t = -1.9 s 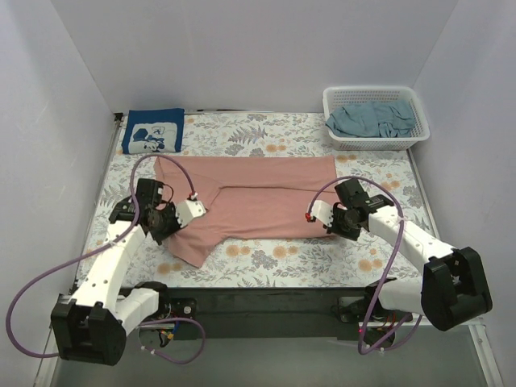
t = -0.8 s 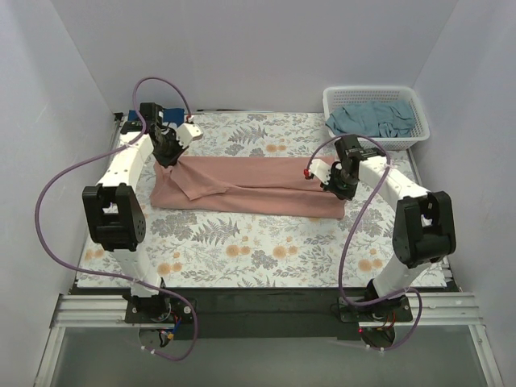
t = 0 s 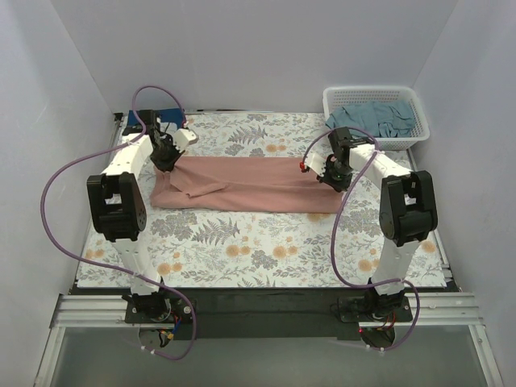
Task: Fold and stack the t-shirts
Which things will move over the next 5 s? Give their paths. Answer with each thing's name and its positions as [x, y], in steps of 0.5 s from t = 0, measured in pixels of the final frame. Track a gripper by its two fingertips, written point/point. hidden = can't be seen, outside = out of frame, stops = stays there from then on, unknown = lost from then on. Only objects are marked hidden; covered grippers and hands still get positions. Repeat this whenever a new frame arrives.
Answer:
pink t-shirt: [248, 184] [248, 184] [248, 184] [248, 184] [248, 184] [250, 197] [251, 206] stops
robot's left gripper: [172, 169]/[172, 170] [172, 171]/[173, 172] [165, 175]/[172, 180] [156, 187]/[170, 188] [163, 208]/[165, 208] [161, 226]/[162, 227] [157, 196]/[166, 199] [190, 205]/[198, 211] [198, 216]/[203, 220] [205, 208]/[207, 209] [217, 192]/[218, 193]
robot's right gripper: [338, 191]/[338, 191] [337, 186]/[337, 186] [337, 185]/[339, 180] [330, 190]/[332, 186] [330, 204]/[333, 201] [341, 223]/[343, 220] [337, 211]/[340, 207] [330, 212]/[333, 209] stops

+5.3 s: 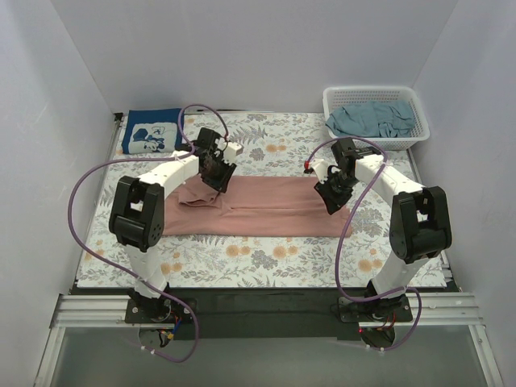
robot's left gripper: [220, 187]/[225, 191] [187, 197]/[190, 198] [191, 208]/[195, 209] [210, 179]/[215, 182] [188, 164]/[199, 167] [189, 176]/[197, 177] [188, 176]/[193, 176] [188, 176]/[194, 176] [188, 172]/[190, 172] stops
robot's right gripper: [329, 213]/[332, 210] [321, 213]/[323, 210] [319, 213]/[321, 210] [320, 215]/[322, 212] [319, 215]/[321, 212] [279, 190]/[281, 187] [231, 186]/[235, 184] [223, 190]/[228, 188] [225, 188]/[225, 188] [229, 184]/[229, 184] [229, 185]/[229, 185]

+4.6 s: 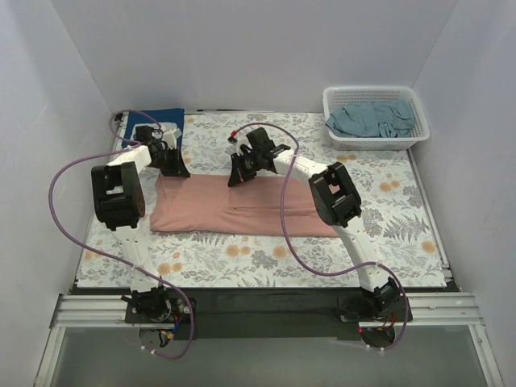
pink t-shirt: [251, 205] [251, 205] [251, 205] [252, 205] [252, 206] [252, 206] [253, 206] [262, 208] [268, 214] [265, 216] [263, 214]
robot's left gripper: [189, 175]/[190, 175] [188, 176]/[189, 176] [196, 183]/[197, 183] [207, 201]/[208, 201] [202, 210]/[207, 214] [196, 205]/[203, 208] [194, 221]/[200, 222] [210, 201]/[215, 201] [225, 157]/[231, 158] [229, 194]/[234, 195] [234, 186]/[239, 186]
robot's right gripper: [229, 184]/[229, 184] [229, 185]/[229, 185] [229, 186]/[229, 186] [229, 186]/[229, 186] [229, 186]/[229, 186] [241, 180]/[248, 173] [287, 207]/[294, 196] [297, 226]/[302, 216] [279, 250]/[282, 237] [289, 245]/[291, 241] [280, 255]/[281, 252]

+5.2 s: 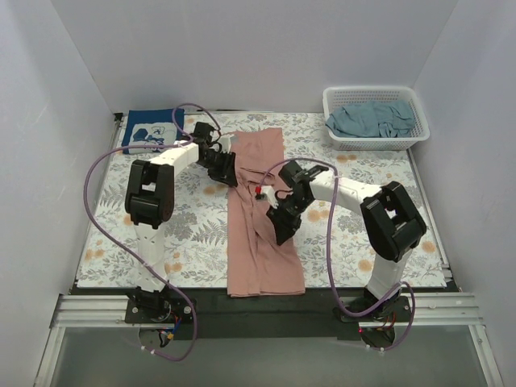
pink t-shirt: [261, 214] [261, 215] [258, 210] [253, 200] [250, 193] [250, 193] [251, 193] [252, 194] [258, 198] stops
robot's left gripper: [232, 184]/[237, 185] [231, 168]/[236, 168] [232, 171]/[237, 171] [236, 149]/[241, 150] [236, 149]/[240, 149] [233, 150]/[240, 151] [213, 149]/[219, 152] [222, 236]/[226, 239] [235, 252]/[237, 255] [234, 208]/[243, 229] [227, 246]/[227, 272]
robot's right gripper: [278, 243]/[279, 239] [275, 179]/[278, 176] [278, 177]/[279, 176] [279, 160]/[280, 159] [284, 149]/[286, 148] [286, 151]/[288, 149] [280, 145]/[284, 142] [276, 207]/[279, 204] [293, 214]/[295, 211] [297, 196]/[300, 166] [294, 263]/[284, 241]

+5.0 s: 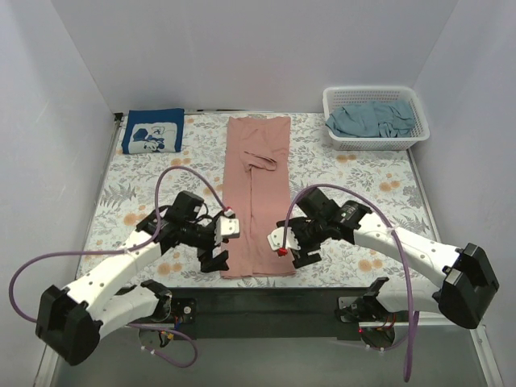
pink t-shirt: [258, 198] [258, 198] [258, 198] [258, 195] [258, 187] [257, 179] [257, 172] stops
robot's left gripper: [229, 242]/[230, 269] [226, 267]/[222, 283] [230, 272]/[228, 278] [232, 278]/[231, 281] [234, 238]/[234, 241] [232, 193]/[232, 195] [231, 173]/[231, 175] [229, 173]/[230, 175] [227, 171]/[227, 173] [213, 149]/[219, 157] [238, 186]/[245, 187]
robot's right gripper: [296, 261]/[286, 236] [293, 275]/[289, 266] [288, 274]/[284, 268] [288, 276]/[288, 276] [287, 240]/[287, 240] [284, 194]/[284, 194] [281, 171]/[281, 171] [279, 172]/[279, 172] [277, 167]/[277, 167] [279, 167]/[280, 150] [263, 187]/[271, 171]

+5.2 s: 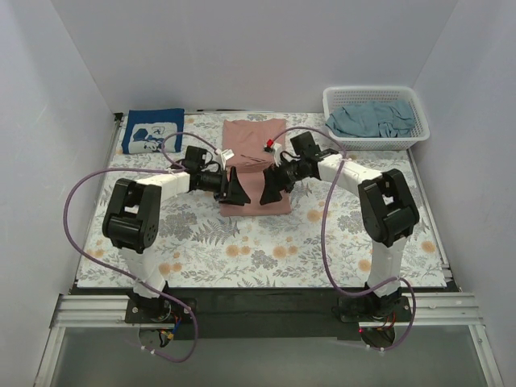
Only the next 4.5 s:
pink t-shirt: [256, 168] [256, 169] [256, 170] [256, 170] [256, 170] [255, 164] [255, 166] [254, 208] [250, 233] [249, 228]
robot's left gripper: [244, 203]/[250, 201] [231, 221]/[236, 213] [223, 204]/[228, 204] [234, 215]/[236, 225] [233, 213]/[233, 218] [233, 203]/[234, 205] [233, 183]/[233, 185] [224, 205]/[225, 207] [221, 198]/[222, 200] [222, 196]/[223, 198]
robot's right gripper: [260, 202]/[269, 192] [270, 212]/[277, 209] [284, 208]/[290, 199] [287, 224]/[288, 213] [287, 219]/[288, 209] [286, 203]/[286, 203] [287, 181]/[287, 181] [290, 206]/[290, 206] [285, 206]/[285, 206] [282, 198]/[282, 198]

